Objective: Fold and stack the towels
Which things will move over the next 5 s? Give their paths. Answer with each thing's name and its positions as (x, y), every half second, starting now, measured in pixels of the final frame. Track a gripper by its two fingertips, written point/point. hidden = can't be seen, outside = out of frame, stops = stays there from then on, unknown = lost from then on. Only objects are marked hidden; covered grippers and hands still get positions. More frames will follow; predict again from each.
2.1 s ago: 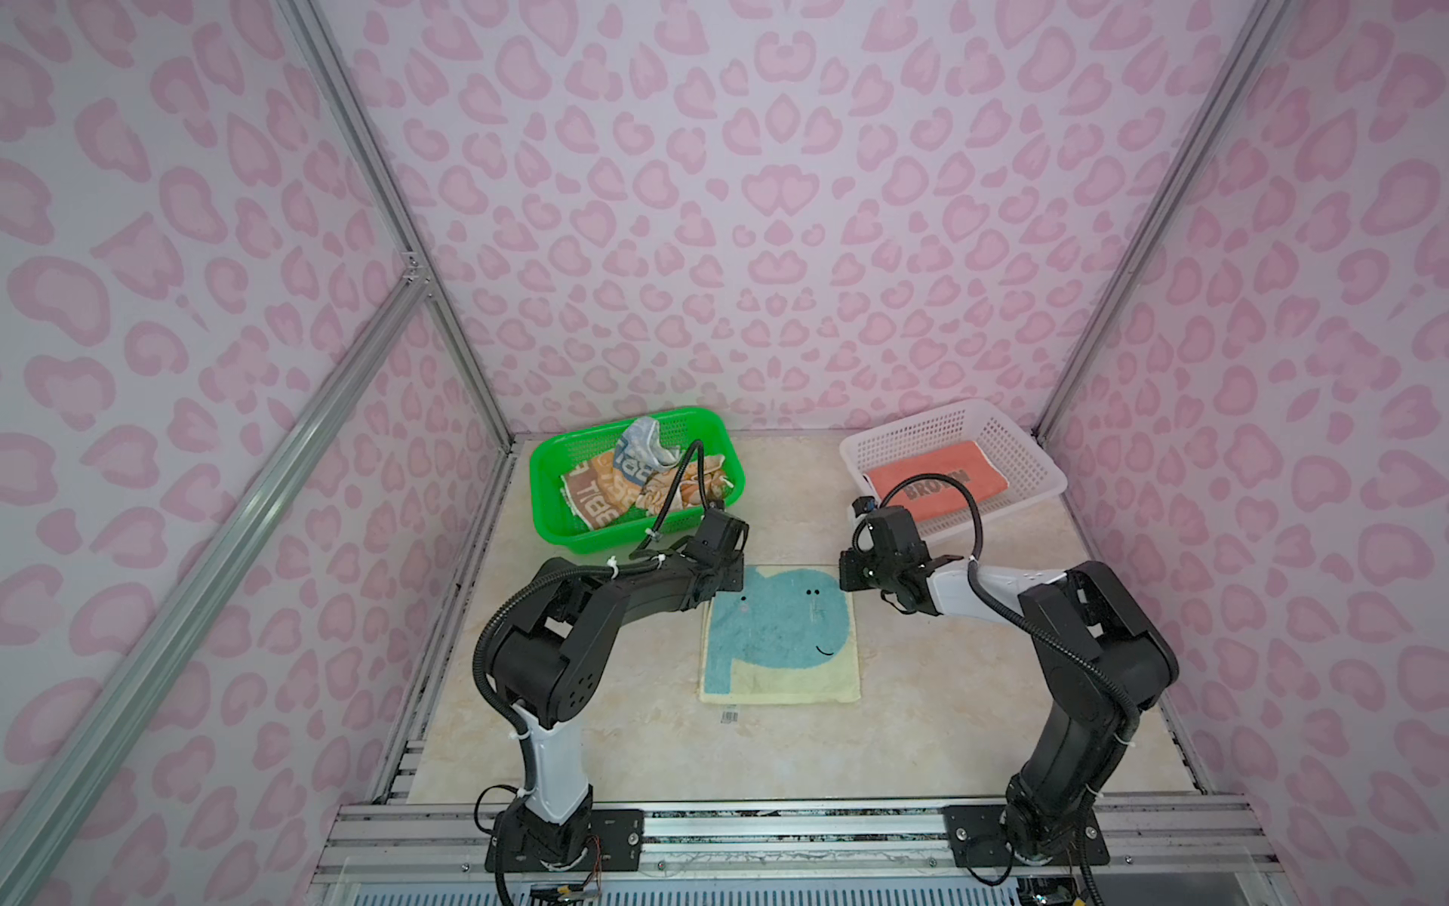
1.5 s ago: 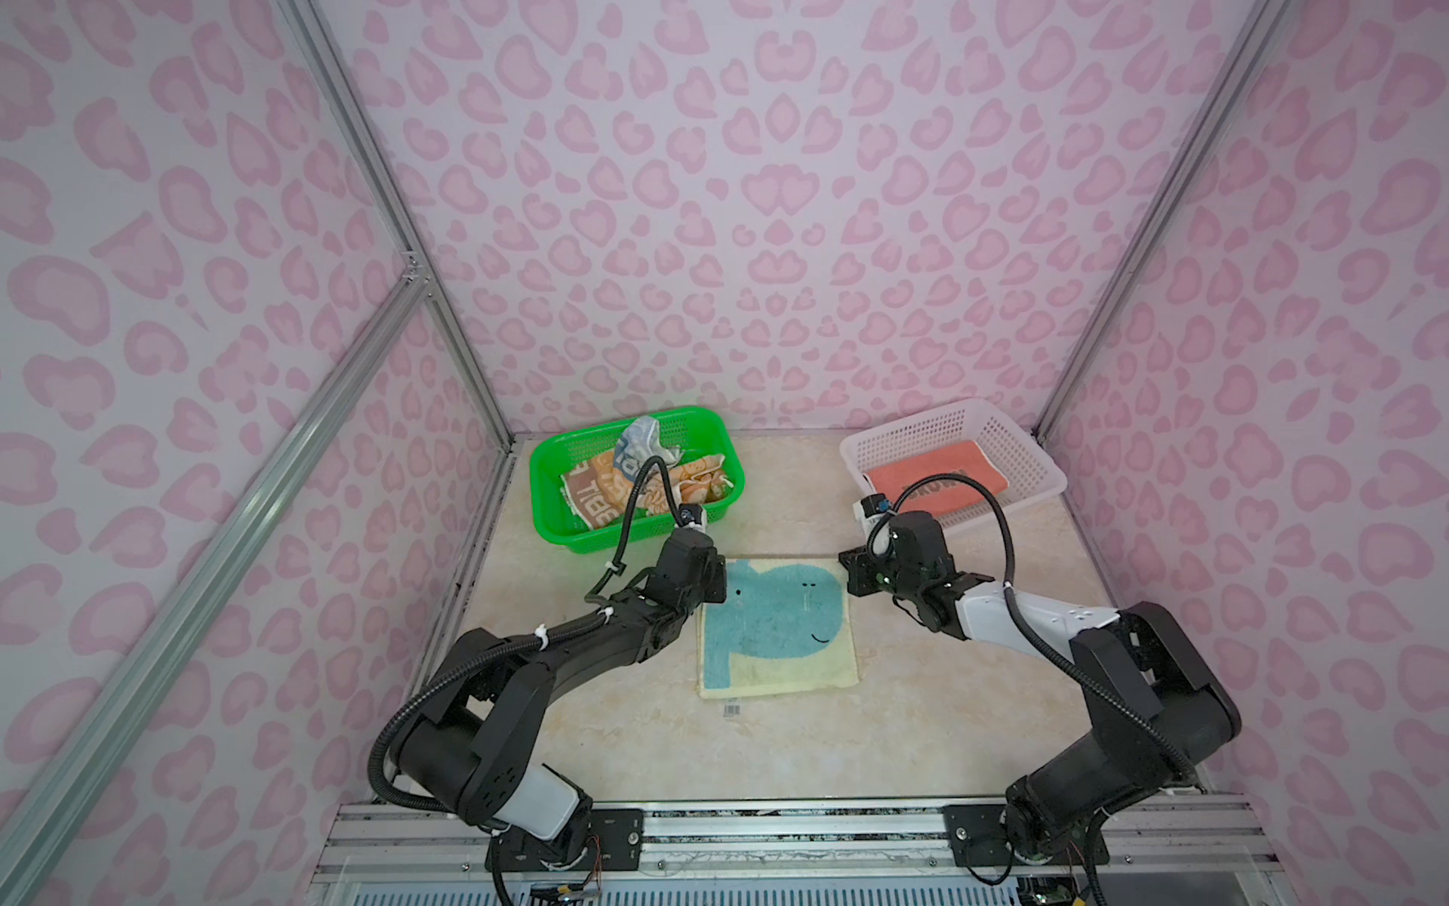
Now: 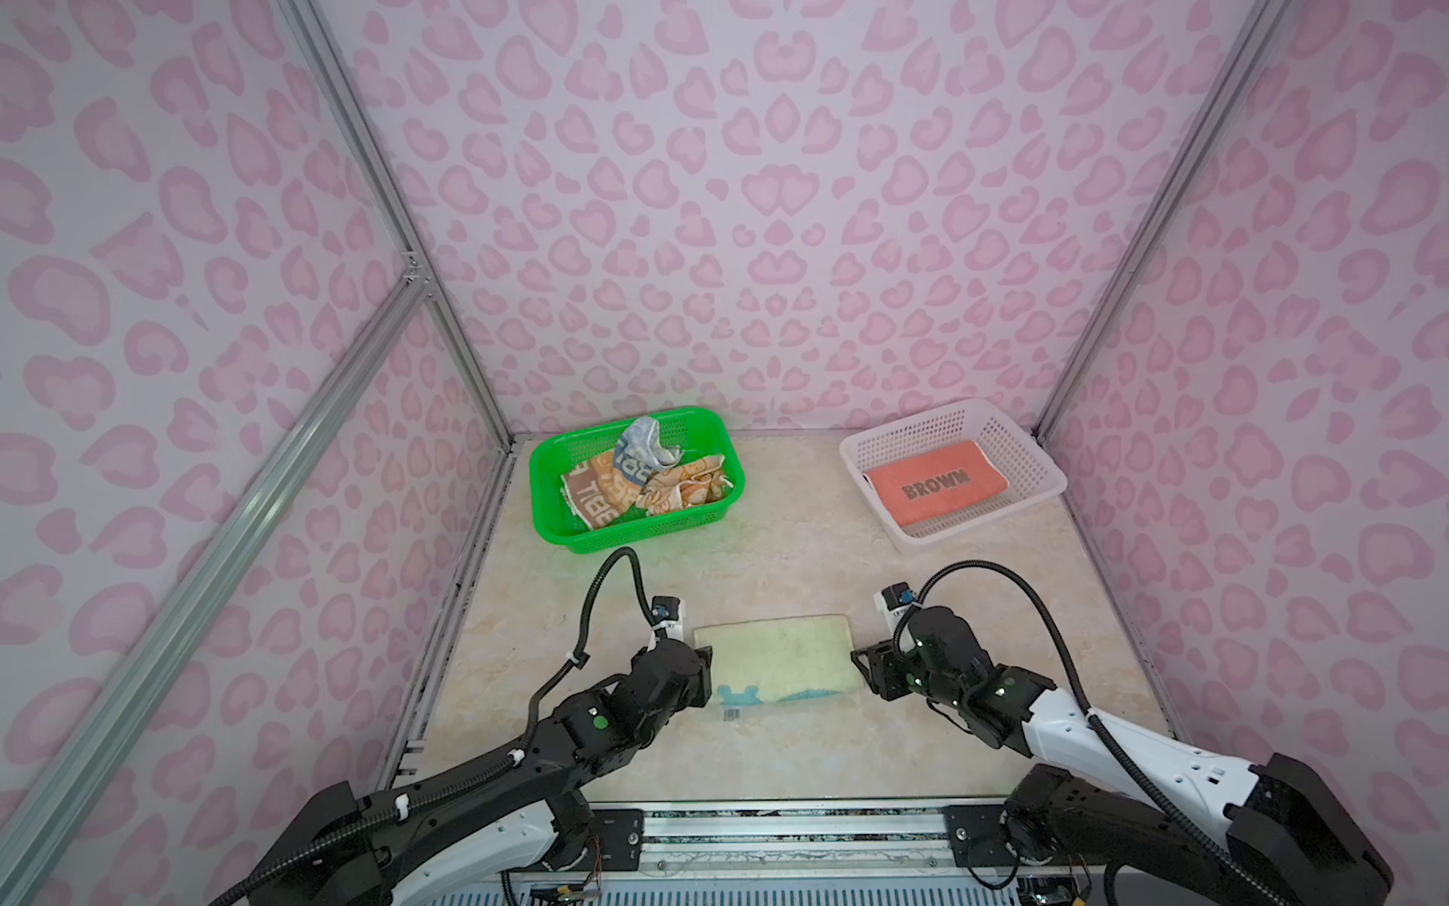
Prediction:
yellow and teal towel: (777, 661) (777, 661) (777, 661) (776, 659) (776, 651) (799, 594) (860, 517) (906, 467) (933, 473) stops
robot's left gripper: (678, 648)/(711, 650) (705, 631)/(736, 633) (723, 654)/(751, 654) (720, 677)/(746, 676) (718, 670)/(753, 669) (694, 639)/(738, 637) (674, 632)/(719, 629) (680, 624)/(724, 621) (684, 621)/(728, 618) (685, 620)/(729, 618) (680, 606)/(725, 601)
robot's right gripper: (853, 656)/(877, 648) (847, 656)/(872, 651) (841, 669)/(865, 667) (827, 663)/(844, 661) (819, 649)/(820, 649) (847, 570)/(849, 570) (901, 481)/(902, 480) (953, 447)/(955, 446) (967, 450)/(971, 449) (960, 438)/(1010, 430) (912, 461)/(964, 446)

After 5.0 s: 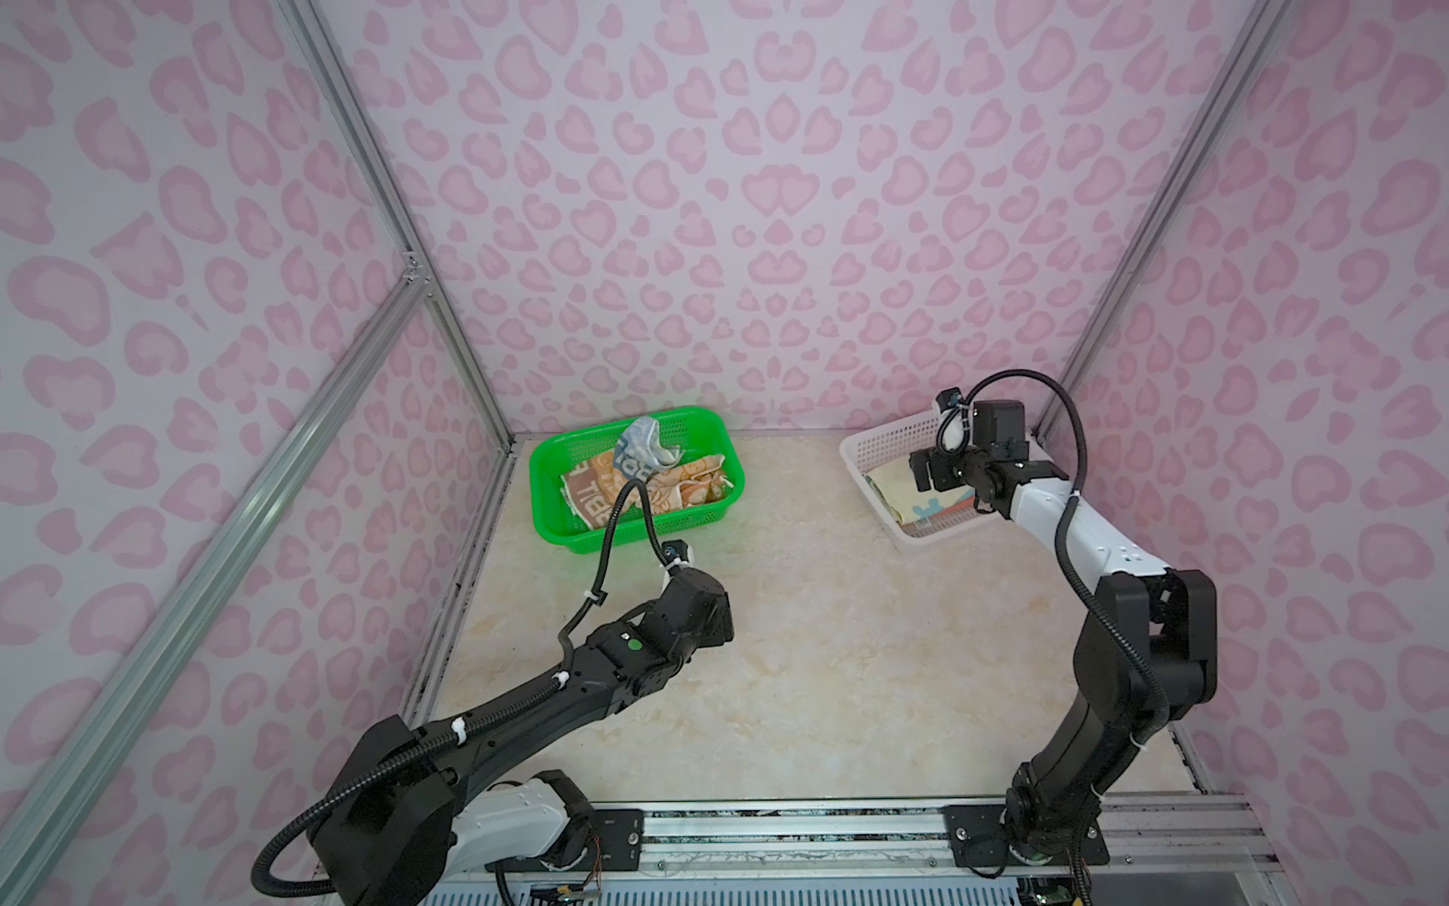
striped RABBIT towel: (618, 469) (618, 469) (618, 469) (618, 469) (618, 469) (618, 470) (618, 476) (616, 477) (650, 498) (731, 553) (763, 581)
robot's left gripper: (680, 606)/(725, 601) (643, 556)/(700, 542) (600, 499)/(653, 479) (605, 485)/(648, 466) (616, 489)/(636, 478) (627, 489)/(629, 489) (622, 494)/(624, 494) (613, 456)/(615, 455) (642, 427)/(644, 427) (749, 484)/(751, 485) (803, 581)/(806, 581)
robot's right gripper: (912, 461)/(964, 446) (851, 486)/(903, 473) (825, 530)/(879, 515) (830, 552)/(879, 541) (818, 570)/(864, 554) (812, 578)/(856, 561) (806, 581)/(849, 563) (805, 581)/(847, 564) (808, 578)/(851, 561) (843, 567)/(891, 554) (875, 586)/(924, 569)

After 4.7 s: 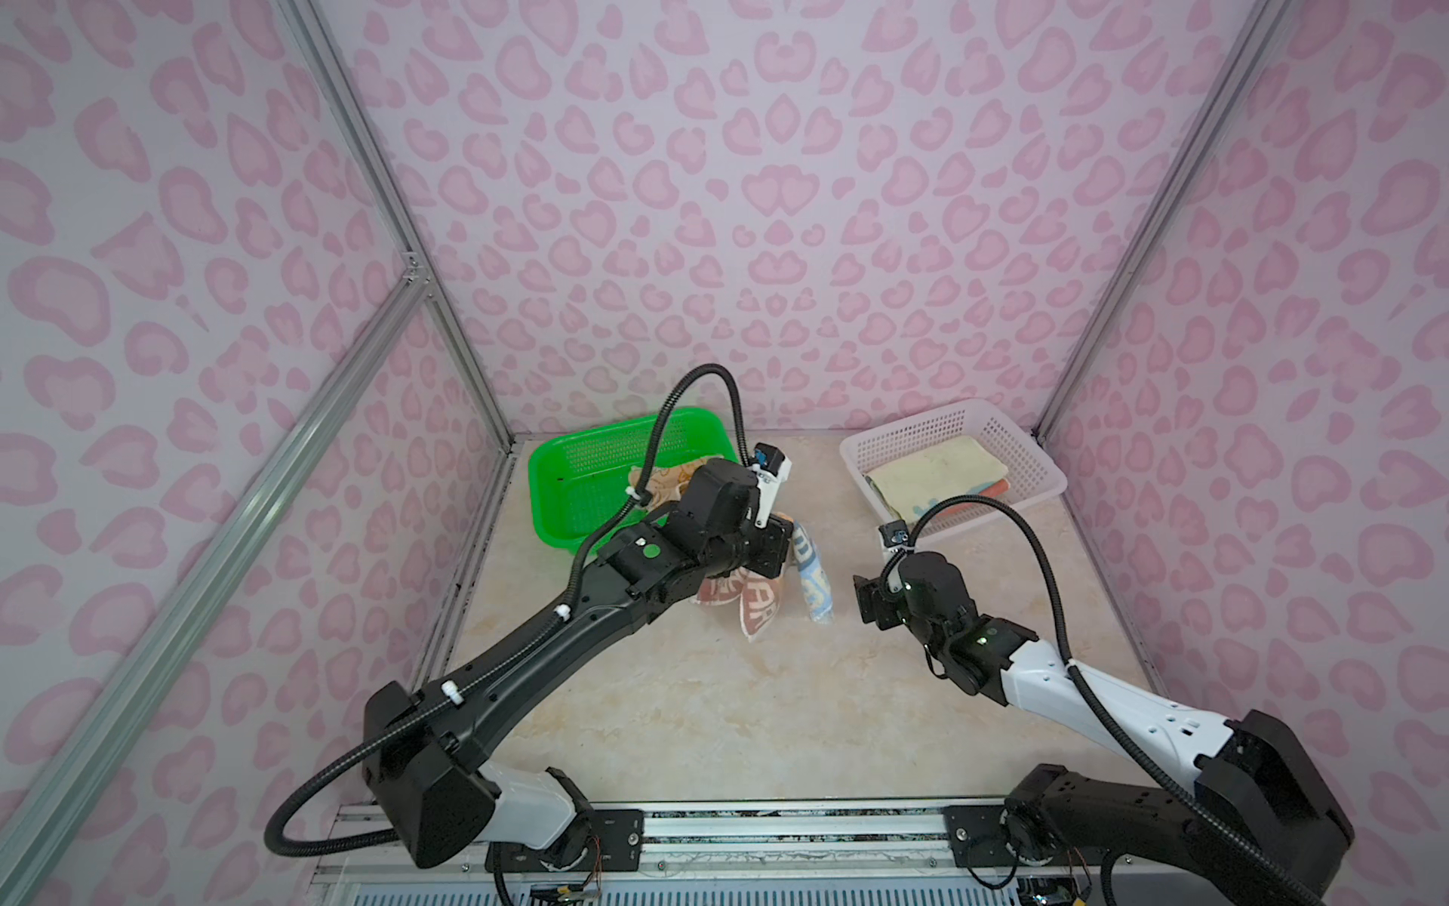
striped RABBIT towel: (763, 575) (764, 585) (764, 595) (765, 605) (770, 606) stops
robot's left gripper: (785, 525)/(787, 526) (804, 587)/(806, 588) (740, 581)/(792, 591) (724, 572)/(777, 584) (721, 565)/(774, 578) (716, 565)/(768, 586) (729, 596)/(773, 636) (746, 645)/(785, 687) (759, 677)/(781, 696) (750, 670)/(777, 687) (777, 669)/(783, 672)
robot's right gripper: (856, 577)/(904, 562) (870, 598)/(917, 579) (823, 641)/(862, 610) (785, 642)/(820, 611) (803, 628)/(804, 626) (828, 616)/(830, 615) (858, 610)/(875, 606) (864, 624)/(889, 610) (859, 631)/(883, 620) (856, 637)/(879, 625) (841, 648)/(864, 635)

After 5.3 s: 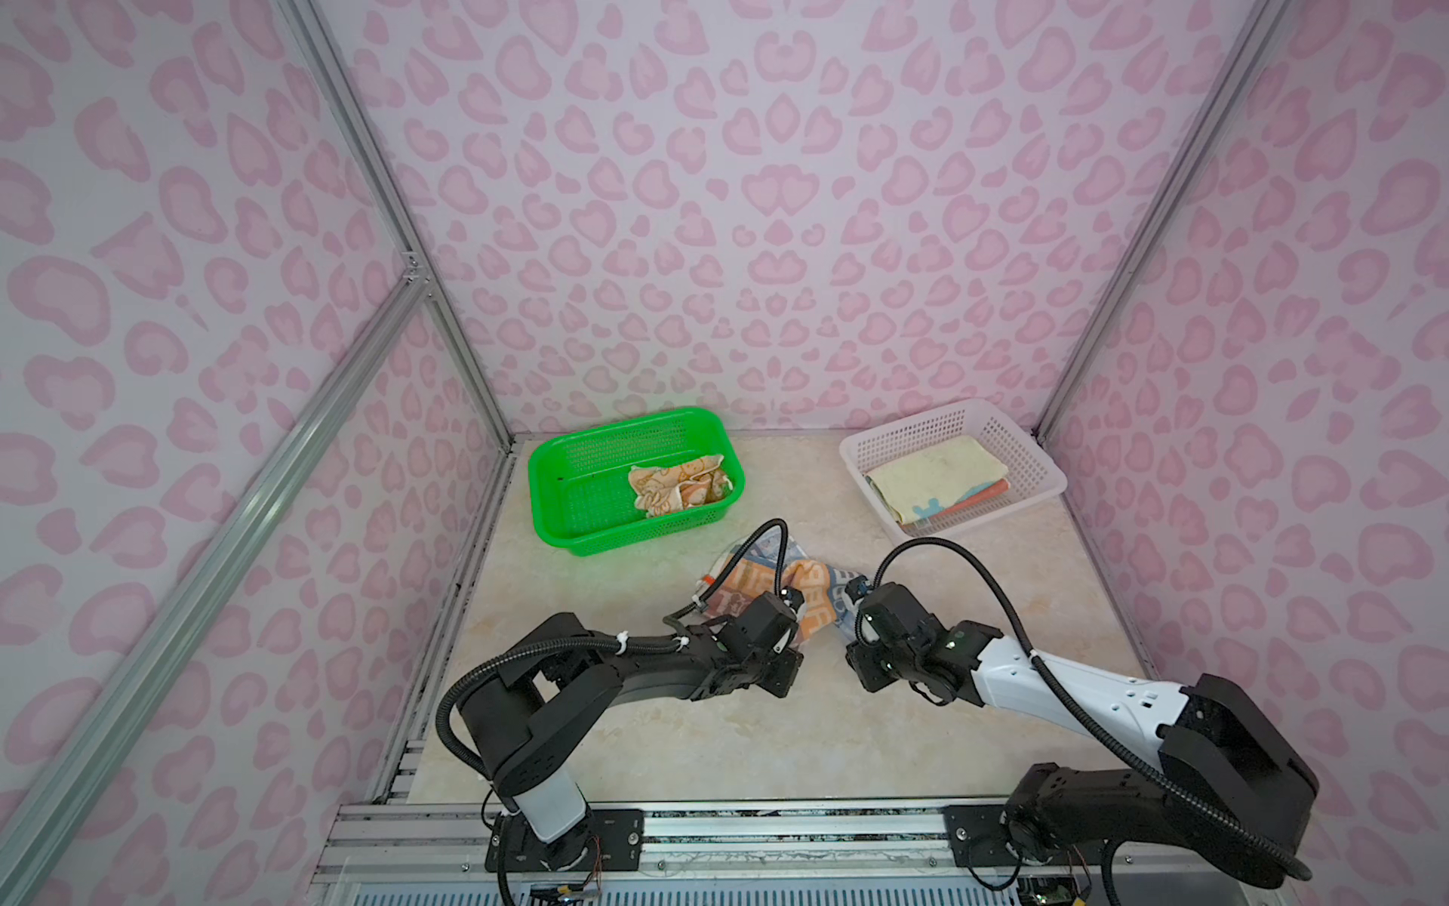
striped RABBIT towel: (781, 602) (781, 602) (781, 602) (781, 602) (777, 602) (775, 597) (774, 596) (777, 596) (786, 587) (800, 539) (827, 550)
robot's left gripper: (785, 672)/(786, 673) (784, 674)/(785, 674) (768, 671)/(793, 688) (763, 666)/(793, 686) (739, 655)/(776, 679) (745, 657)/(781, 694) (766, 640)/(799, 676) (765, 653)/(781, 670) (781, 591)/(782, 593) (754, 485)/(756, 487) (738, 464)/(740, 466)
robot's right gripper: (848, 659)/(872, 647) (848, 656)/(867, 648) (856, 643)/(858, 642) (860, 637)/(861, 636) (859, 634)/(860, 633) (857, 628)/(858, 627) (857, 623)/(858, 623) (873, 613)/(874, 613) (877, 570)/(878, 569) (906, 467)/(908, 466) (928, 460)/(930, 459)

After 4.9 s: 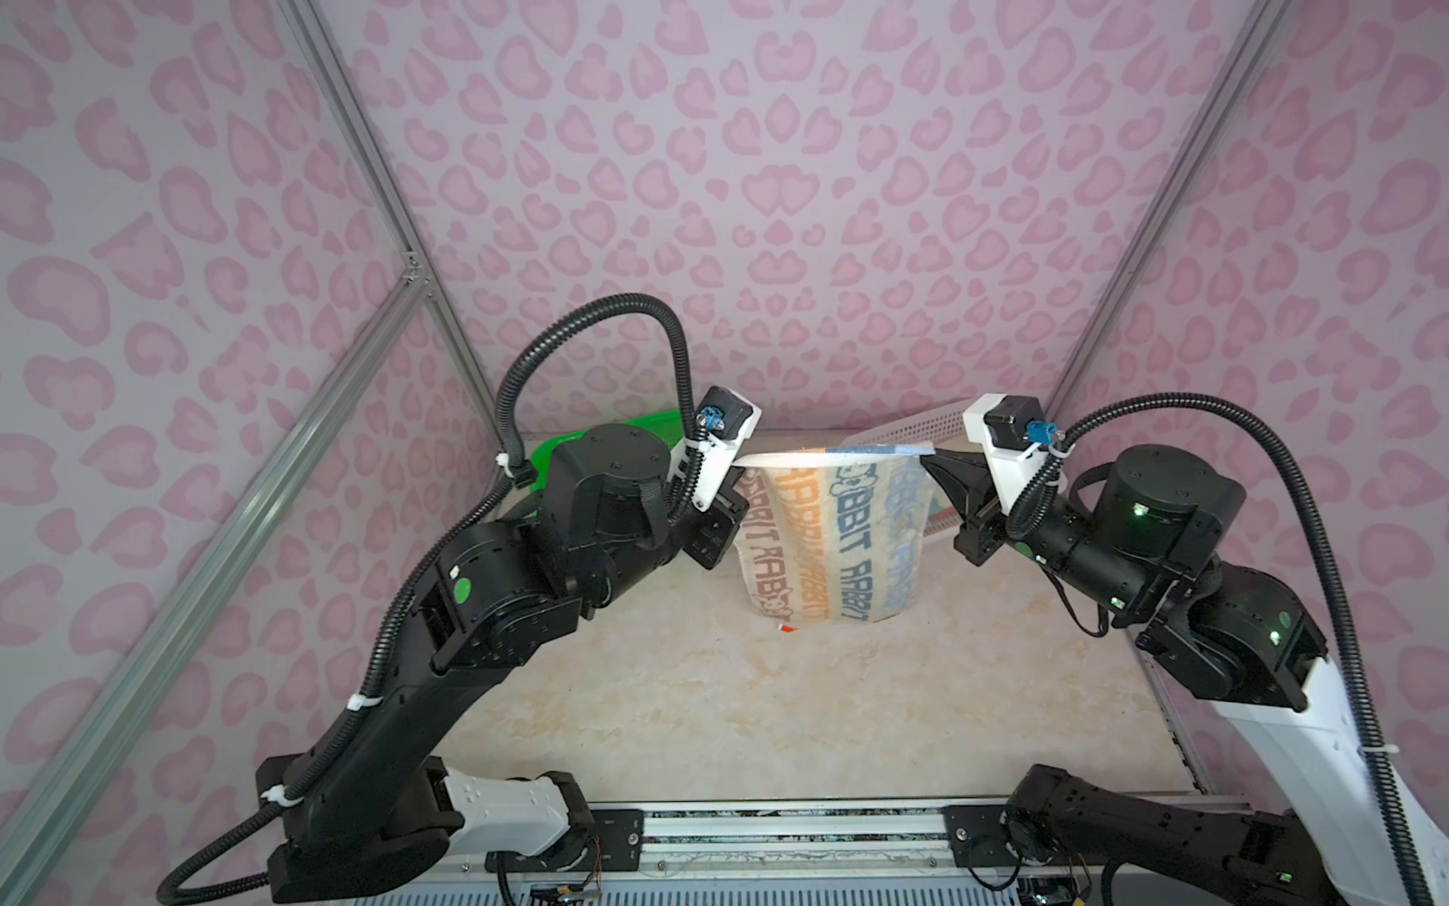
striped RABBIT towel: (831, 537) (813, 602) (804, 591) (804, 600) (804, 618) (804, 636) (807, 641) (809, 646) stops
robot's left gripper: (739, 464)/(742, 466) (729, 477)/(732, 479) (733, 463)/(735, 464) (741, 495)/(743, 496) (744, 540)/(746, 541) (741, 593)/(743, 594) (736, 631)/(738, 632) (738, 649)/(740, 650) (698, 635)/(736, 654) (674, 595)/(732, 610) (714, 556)/(765, 571)
robot's right gripper: (927, 453)/(928, 452) (908, 480)/(910, 479) (879, 477)/(880, 476) (867, 511)/(868, 511) (874, 569)/(875, 569) (869, 640)/(870, 639) (864, 686)/(865, 685) (860, 718)/(861, 717) (866, 741)/(886, 730) (868, 677)/(900, 669) (893, 622)/(924, 624)

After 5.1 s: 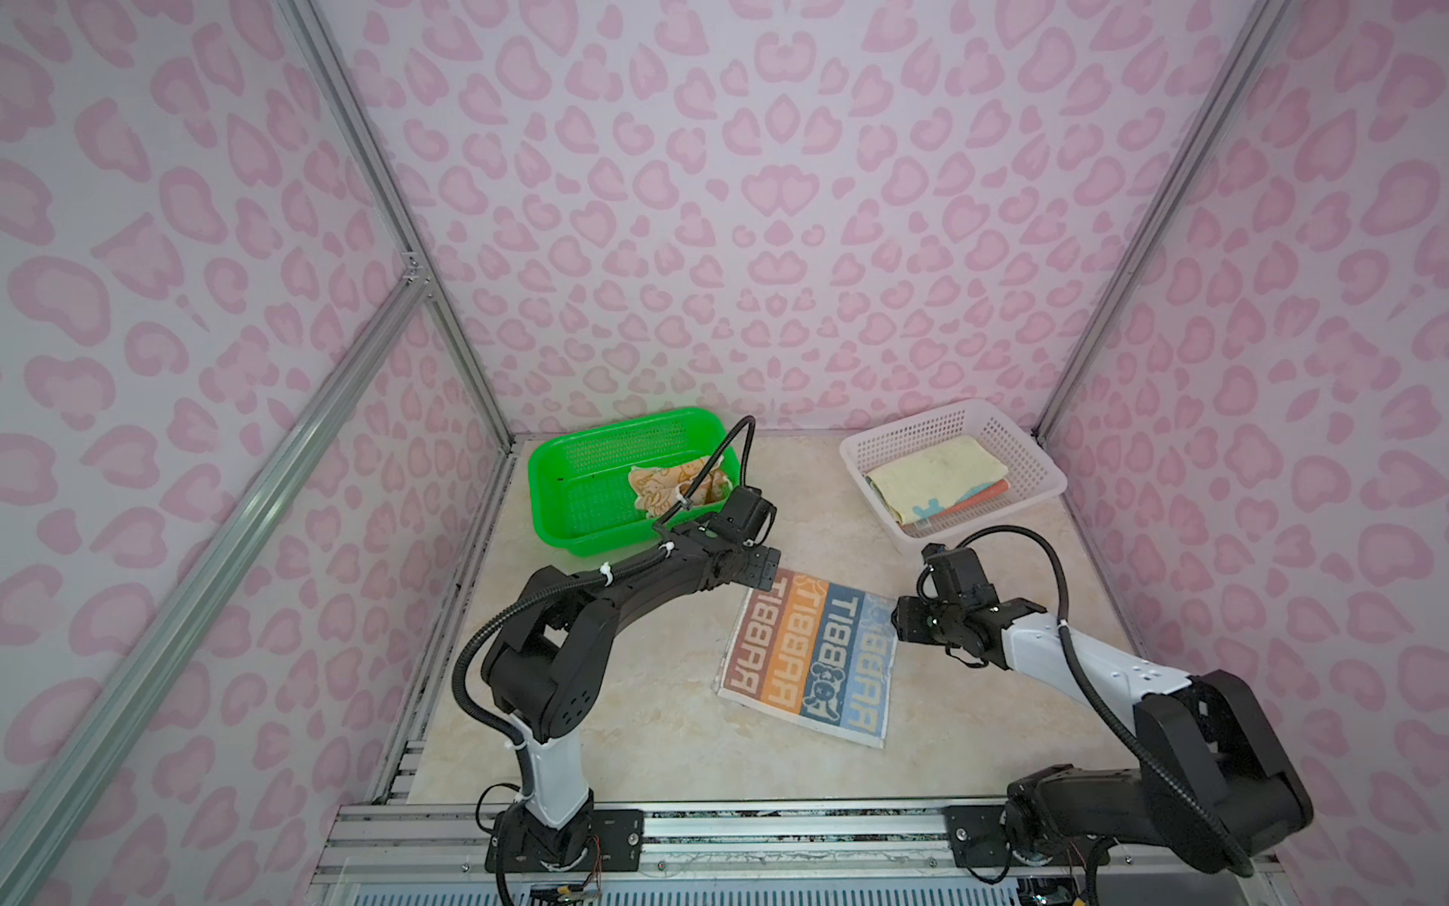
striped RABBIT towel: (811, 655) (811, 655) (808, 651) (804, 646) (804, 646) (801, 642) (790, 613) (792, 623) (794, 646) (793, 659) (792, 661)
robot's left gripper: (716, 552)/(766, 567) (740, 555)/(778, 566) (754, 562)/(772, 567) (765, 563)/(772, 565) (760, 581)/(762, 581) (738, 563)/(741, 563) (722, 539)/(725, 540) (730, 579)/(732, 580) (729, 622)/(731, 623) (709, 635)/(740, 649) (706, 629)/(735, 641)
robot's right gripper: (893, 618)/(922, 621) (880, 602)/(906, 605) (883, 603)/(900, 604) (876, 599)/(889, 600) (878, 606)/(879, 606) (867, 579)/(868, 579) (849, 546)/(850, 546) (859, 581)/(860, 581) (862, 642)/(864, 641) (874, 656)/(898, 649) (864, 654)/(891, 649)

